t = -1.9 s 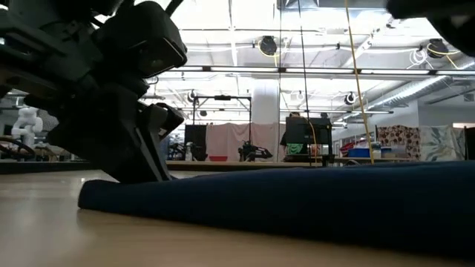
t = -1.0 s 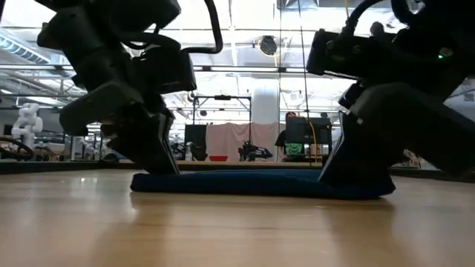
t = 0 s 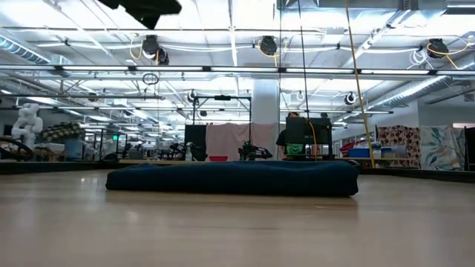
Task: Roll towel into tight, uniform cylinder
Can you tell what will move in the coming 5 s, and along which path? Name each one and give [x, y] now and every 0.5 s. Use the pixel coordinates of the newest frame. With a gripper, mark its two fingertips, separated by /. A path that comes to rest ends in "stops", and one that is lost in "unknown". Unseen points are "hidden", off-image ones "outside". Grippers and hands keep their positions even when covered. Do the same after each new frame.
robot's left gripper: [178, 16]/[174, 12] [164, 35]/[162, 33] [157, 68]/[155, 66] [138, 74]/[136, 72] [126, 79]/[124, 77] [119, 66]/[118, 64] [120, 79]/[119, 79] [119, 71]/[119, 71] stops
robot's right gripper: outside [384, 49]/[384, 49] [399, 68]/[399, 68] [403, 73]/[403, 73] [415, 51]/[415, 51] [406, 44]/[406, 44] [403, 49]/[403, 49] [394, 53]/[394, 53] [389, 56]/[389, 56] [381, 64]/[381, 64] [382, 63]/[382, 63]

